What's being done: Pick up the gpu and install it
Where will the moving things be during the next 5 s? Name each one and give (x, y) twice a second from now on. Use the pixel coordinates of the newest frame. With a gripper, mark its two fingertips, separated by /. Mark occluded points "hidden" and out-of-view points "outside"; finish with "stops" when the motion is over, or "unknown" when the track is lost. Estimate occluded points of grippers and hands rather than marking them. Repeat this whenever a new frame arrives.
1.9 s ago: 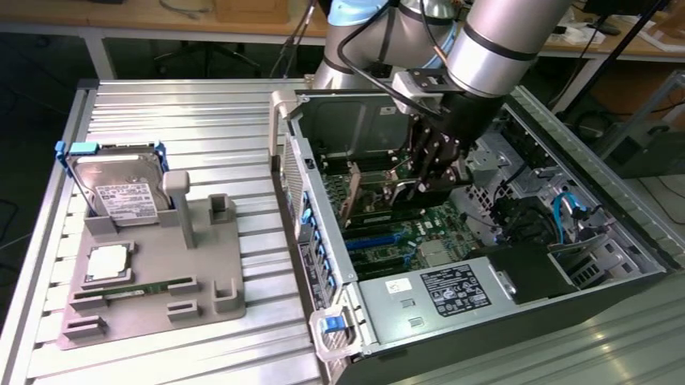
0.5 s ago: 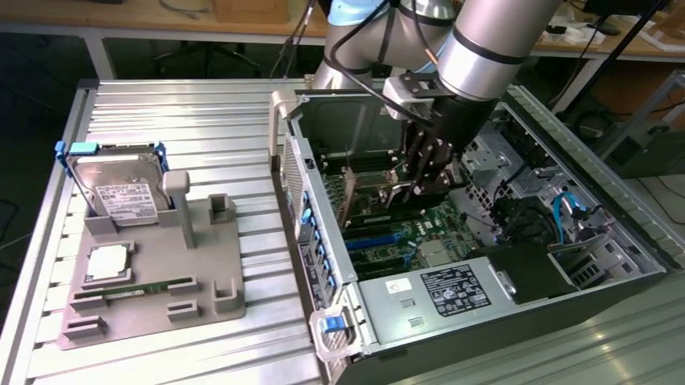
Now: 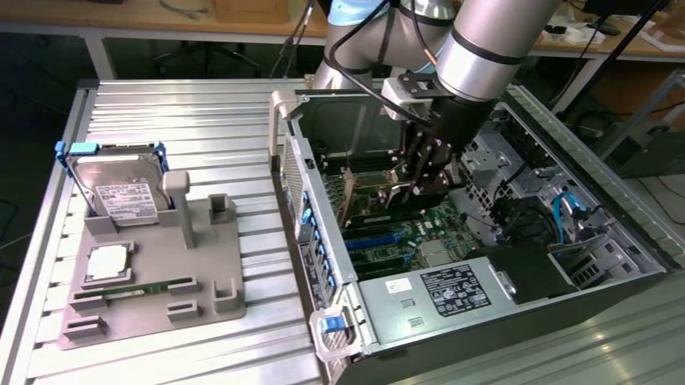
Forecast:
graphics card with metal bracket: (396, 200) (396, 200) (396, 201) (396, 204) (396, 207) (394, 210) (392, 213) (389, 215) (386, 217) (384, 219) (381, 221)
gripper: (404, 188)/(409, 197) (404, 188)/(409, 197) (404, 189)/(409, 198) (404, 192)/(409, 201) (405, 195)/(410, 205) (406, 200)/(411, 209) (402, 202)/(407, 212) (399, 206)/(404, 215) (396, 209)/(401, 218) (393, 209)/(397, 218) (390, 209)/(395, 218)

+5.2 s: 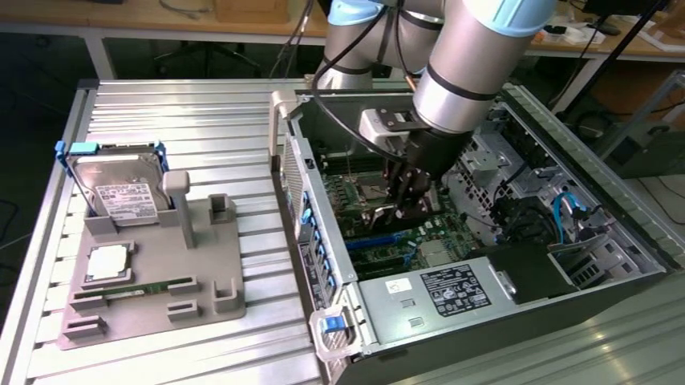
gripper: (389, 209)/(393, 219) (386, 211)/(390, 220) (385, 212)/(390, 221) (385, 212)/(389, 221) (384, 212)/(388, 222) (382, 216)/(386, 225) stops

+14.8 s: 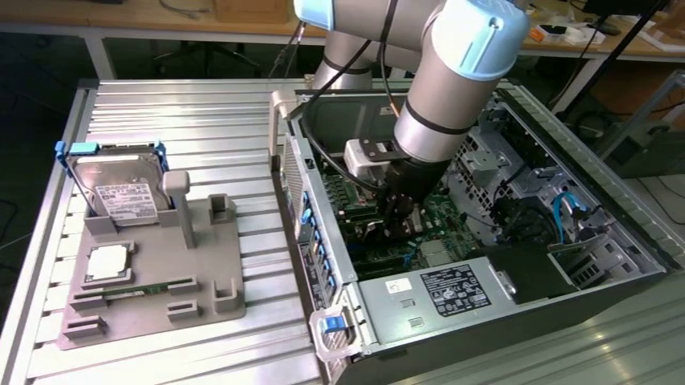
gripper: (376, 228)/(380, 238) (376, 228)/(380, 238) (375, 224)/(381, 241) (375, 216)/(385, 240) (380, 205)/(390, 229) (382, 201)/(392, 224) (385, 208)/(389, 217) (388, 211)/(388, 211) stops

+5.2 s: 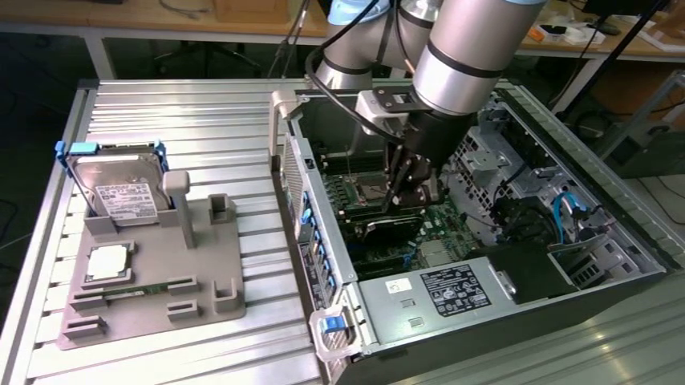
gripper: (389, 206)/(390, 207) (383, 207)/(383, 208) (368, 210)/(369, 210) (352, 212)/(352, 212) (338, 213)/(338, 214) (336, 214)/(336, 214) (333, 214)/(333, 214) (333, 213)/(333, 214) (333, 213)/(333, 213) (333, 211)/(333, 212) (343, 213)/(343, 214)

